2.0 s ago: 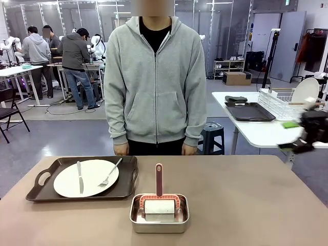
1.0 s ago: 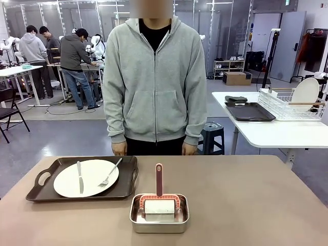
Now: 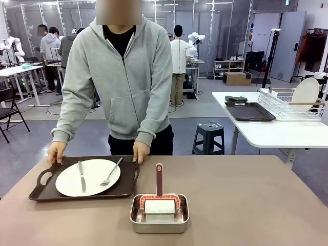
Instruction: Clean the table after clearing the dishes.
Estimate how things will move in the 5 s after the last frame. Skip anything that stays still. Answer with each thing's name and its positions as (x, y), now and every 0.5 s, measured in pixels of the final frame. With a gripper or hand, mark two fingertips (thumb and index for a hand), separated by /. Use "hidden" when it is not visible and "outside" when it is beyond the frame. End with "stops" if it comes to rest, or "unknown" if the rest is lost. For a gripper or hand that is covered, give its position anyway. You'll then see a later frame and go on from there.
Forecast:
dark brown tray with handles: (87, 177) (148, 156) (204, 127) (240, 107) (246, 107) (249, 110) stops
white round plate: (88, 177) (146, 155) (202, 127) (239, 107) (245, 106) (248, 109) stops
silver table knife: (82, 177) (138, 155) (199, 128) (240, 108) (247, 108) (250, 111) (251, 112) (251, 112) (251, 111) hidden hidden
silver fork: (112, 173) (155, 153) (206, 125) (239, 106) (244, 105) (248, 109) stops
hand on the left: (59, 162)/(52, 165) (106, 149)/(102, 153) (181, 130)/(177, 134) (234, 116)/(230, 120) (246, 114)/(242, 118) (247, 117)/(243, 121) (242, 120)/(238, 124) (249, 113)/(244, 118) (251, 110)/(248, 114) (252, 103)/(249, 107) (250, 91)/(248, 96)
hand on the right: (135, 160)/(140, 163) (173, 138)/(178, 141) (200, 116)/(205, 116) (217, 102)/(221, 101) outside outside (230, 96)/(234, 97) (233, 98)/(238, 99) outside outside outside
robot's left gripper: outside outside outside outside (10, 112)/(2, 117) (90, 132)/(83, 120) (107, 168)/(105, 155) (108, 172)/(107, 159) (112, 173)/(111, 160) (144, 182)/(144, 169) (150, 181)/(151, 170)

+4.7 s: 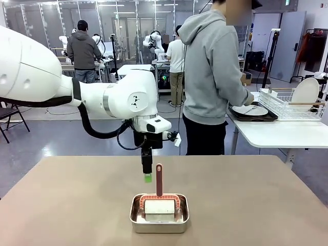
silver table knife: hidden hidden hidden hidden hidden (269, 60) (279, 75) (277, 87) (275, 94) (274, 97) (274, 97)
pink lint roller: (159, 194) (159, 194) (159, 194) (159, 194) (159, 194) (159, 194) (158, 187) (126, 154) (103, 162) (94, 166) (95, 167)
dark gray cloth: hidden hidden (247, 86) (244, 81) (240, 87) hidden hidden (231, 86) hidden hidden (247, 89)
hand on the left: (253, 98)/(250, 103) (248, 87)/(246, 91) (245, 77)/(244, 81) (245, 77)/(245, 81) (244, 76)/(243, 79) (268, 64)/(270, 67) (283, 71)/(285, 76) (285, 81)/(283, 86) (258, 102)/(259, 105) (246, 99)/(247, 102) (244, 79)/(244, 83)
robot's left gripper: (148, 182)/(149, 169) (152, 180)/(153, 170) (158, 182)/(159, 172) (160, 184)/(161, 176) (159, 183)/(160, 180) (159, 183)/(159, 181) (158, 176)/(158, 173) (125, 141)/(121, 140) (89, 151)/(83, 152) (90, 151)/(84, 152) (89, 155)/(84, 156)

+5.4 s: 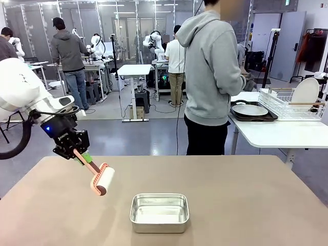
white round plate: (250, 110) (250, 110) (250, 110) (250, 110) (250, 110) (250, 110) (250, 110) (250, 110) (240, 100) (240, 96) (241, 93)
silver fork: hidden hidden hidden (260, 67) (264, 72) (271, 82) (278, 92) (276, 97) stops
pink lint roller: (97, 174) (99, 180) (99, 186) (88, 186) (71, 186) (51, 186) (31, 186) (16, 187) (14, 172) (17, 167) (19, 161)
hand on the left: (244, 76)/(245, 80) (245, 78)/(245, 82) (247, 76)/(248, 81) (255, 71)/(257, 74) (264, 73)/(265, 77) (273, 81)/(273, 85) (283, 89)/(280, 94) (259, 110)/(257, 116) (257, 108)/(252, 112) (254, 100)/(251, 104) (252, 91)/(250, 96)
robot's left gripper: (90, 162)/(85, 164) (91, 169)/(88, 172) (91, 176)/(88, 178) (82, 178)/(79, 180) (63, 178)/(60, 181) (42, 178)/(39, 181) (21, 178)/(18, 181) (7, 176)/(3, 178) (7, 160)/(2, 162) (20, 144)/(14, 145) (16, 146)/(9, 147)

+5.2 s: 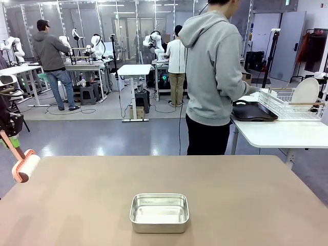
white round plate: (241, 91) hidden (244, 91) (263, 83) (281, 74) (292, 75) (292, 90) stops
pink lint roller: (20, 159) (30, 158) (78, 153) (111, 162) (144, 171) (163, 178) (161, 183) (159, 188) (158, 192) stops
dark gray cloth: hidden (249, 81) (243, 80) hidden hidden hidden (231, 91) hidden hidden (232, 94) (231, 96)
hand on the left: (251, 88)/(249, 93) (242, 89)/(240, 93) (249, 89)/(247, 93) (267, 80)/(264, 85) (285, 72)/(282, 77) (297, 72)/(295, 78) (300, 86)/(301, 92) (300, 89)/(299, 96) (264, 111)/(262, 116) (223, 130)/(223, 133) (211, 130)/(214, 134)
hand on the right: outside (248, 77)/(253, 82) outside outside outside outside outside outside outside (229, 90)/(234, 91) (226, 93)/(230, 93)
robot's left gripper: (16, 146)/(10, 147) (17, 146)/(11, 147) (73, 140)/(69, 139) (116, 152)/(115, 149) (161, 168)/(163, 164) (162, 168)/(164, 164) (160, 173)/(161, 170) (157, 178)/(158, 175) (156, 185)/(157, 182) stops

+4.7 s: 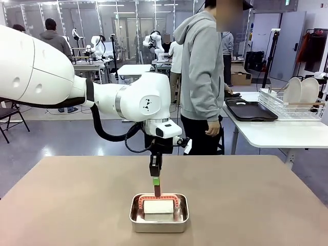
hand on the left: (208, 133)/(212, 136) (212, 129)/(216, 132) (212, 129)/(217, 132) (208, 130)/(209, 133) (177, 134)/(174, 138) (134, 139)/(132, 143) (130, 141)/(129, 145) (139, 145)/(137, 149) (136, 147)/(134, 151) (128, 147)/(126, 151) (128, 148)/(126, 152)
hand on the right: (228, 92)/(233, 93) (224, 93)/(229, 93) outside outside (208, 123)/(209, 126) (192, 136)/(194, 139) (183, 142)/(185, 145) (190, 146)/(192, 150) (188, 149)/(190, 153) (178, 150)/(179, 154) (179, 150)/(181, 154)
robot's left gripper: (156, 184)/(157, 181) (156, 184)/(158, 179) (154, 182)/(157, 172) (155, 181)/(158, 168) (155, 177)/(158, 163) (155, 179)/(158, 166) (150, 159)/(151, 149) (99, 123)/(94, 126) (20, 135)/(17, 149) (3, 158)/outside outside

